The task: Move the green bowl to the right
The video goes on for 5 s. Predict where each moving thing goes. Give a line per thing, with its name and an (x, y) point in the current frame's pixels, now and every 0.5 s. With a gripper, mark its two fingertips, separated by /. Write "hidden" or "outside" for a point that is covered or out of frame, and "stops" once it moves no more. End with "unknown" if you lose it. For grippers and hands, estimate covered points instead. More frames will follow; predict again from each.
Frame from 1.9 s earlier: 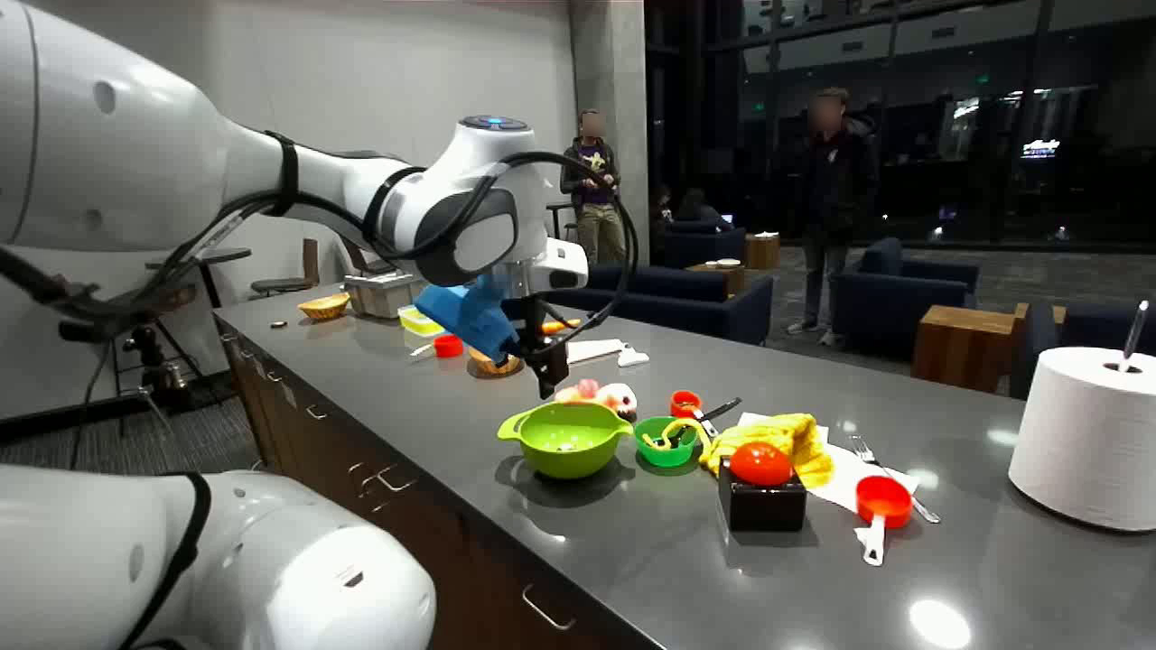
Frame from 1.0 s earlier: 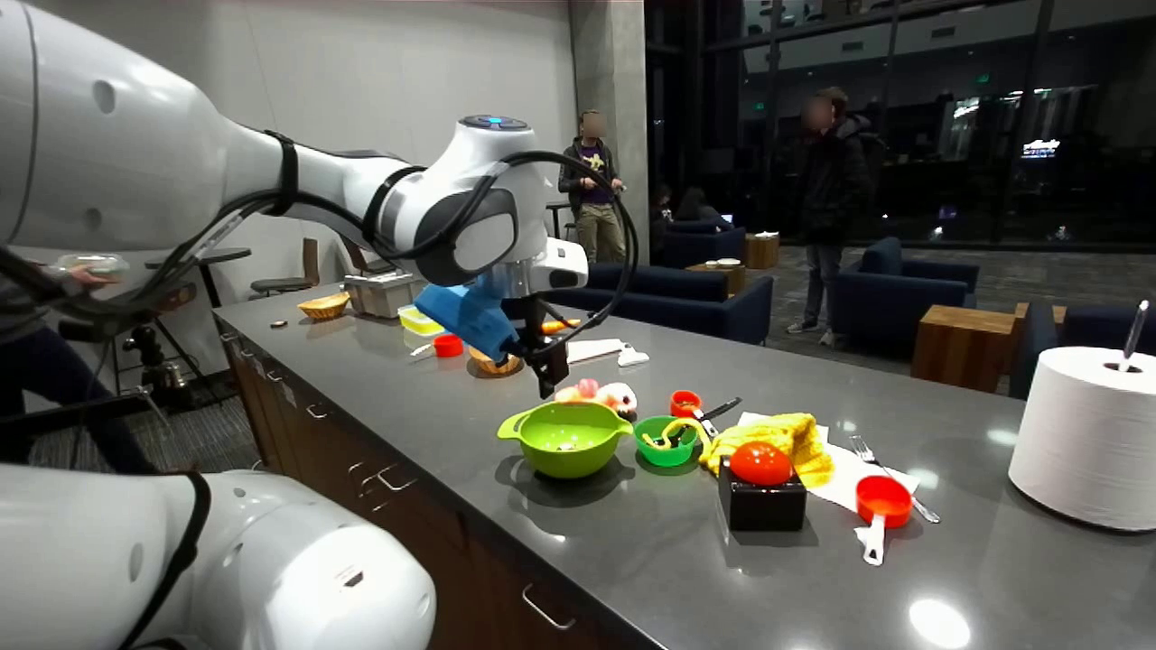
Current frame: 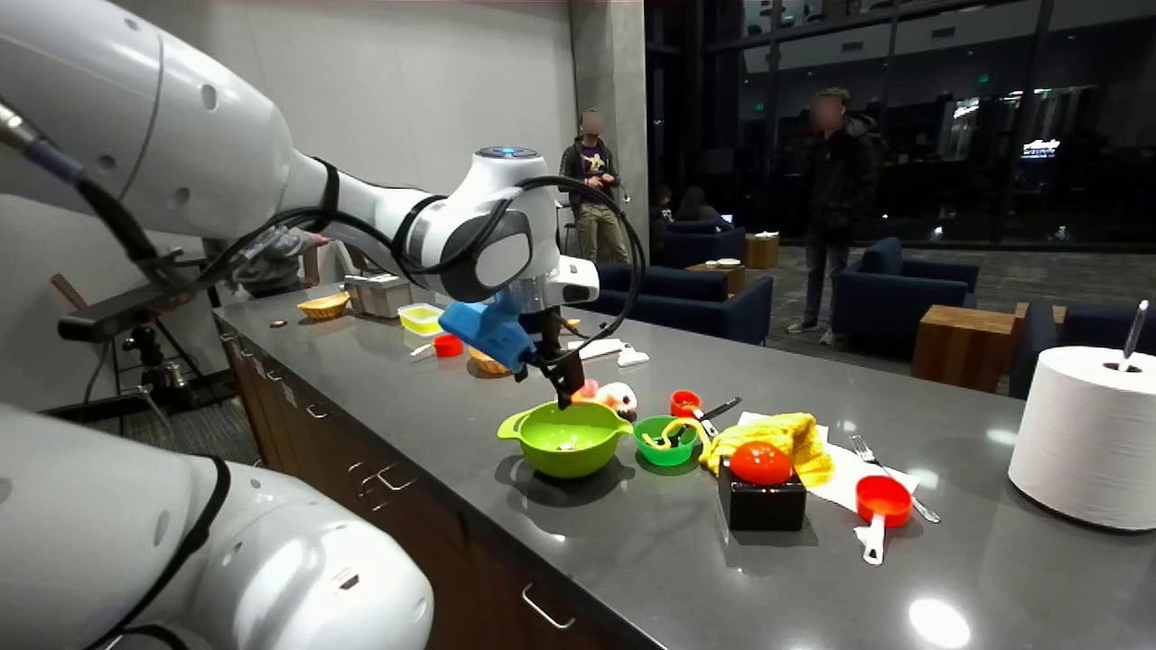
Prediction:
gripper: (565, 406)/(524, 381) (585, 405)/(545, 387) (586, 405)/(547, 386) (586, 419)/(547, 400) (590, 429)/(553, 407) (598, 438)/(564, 415) (604, 456)/(571, 431) (609, 474)/(577, 448) (604, 481)/(583, 463) (597, 474)/(591, 468) (596, 466)/(591, 462)

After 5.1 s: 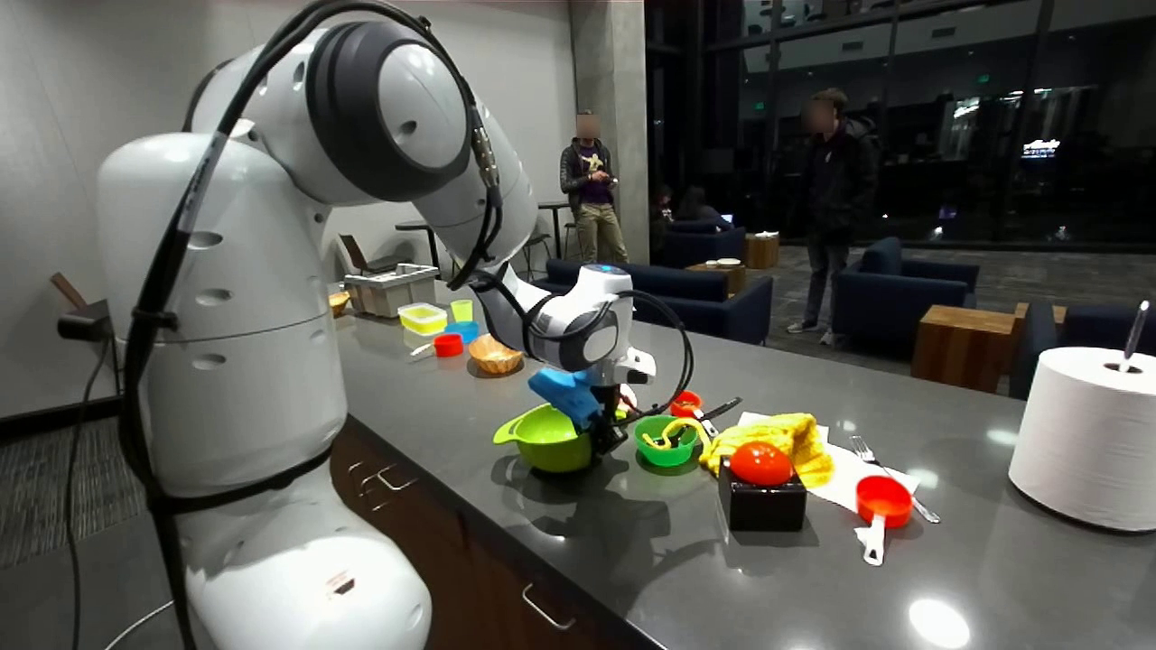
large lime green bowl: (562, 435) (564, 429) (569, 415) (585, 414) (610, 421) (642, 434) (667, 454) (691, 493) (714, 532) (730, 558) hidden
gripper: (596, 465)/(591, 461) (598, 458)/(594, 454) (602, 444)/(597, 440) (619, 448)/(614, 443) (635, 464)/(631, 458) (661, 491)/(658, 483) (675, 505)/(672, 496) (701, 524)/(699, 514) (737, 579)/(734, 568) (755, 634)/(753, 622) (745, 643)/(744, 631)

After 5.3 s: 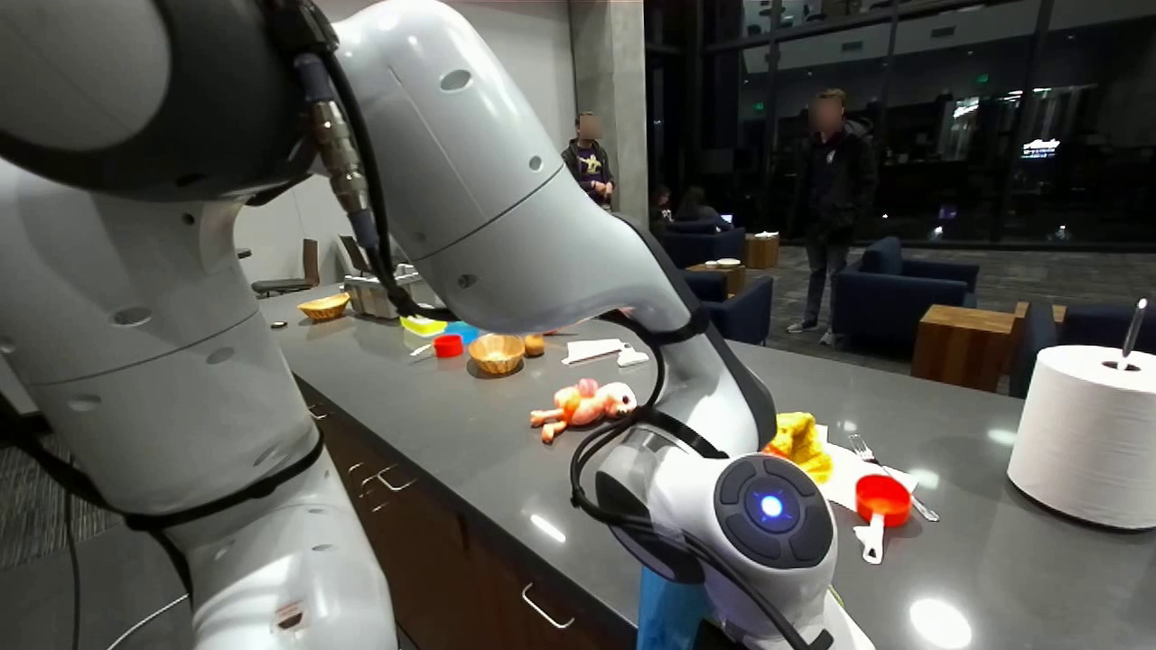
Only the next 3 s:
gripper: (745, 643)/(744, 631) outside/(743, 606) outside/(750, 597) outside/(763, 617) outside/(756, 577) (742, 528)/(710, 471) (666, 431)/(629, 398)

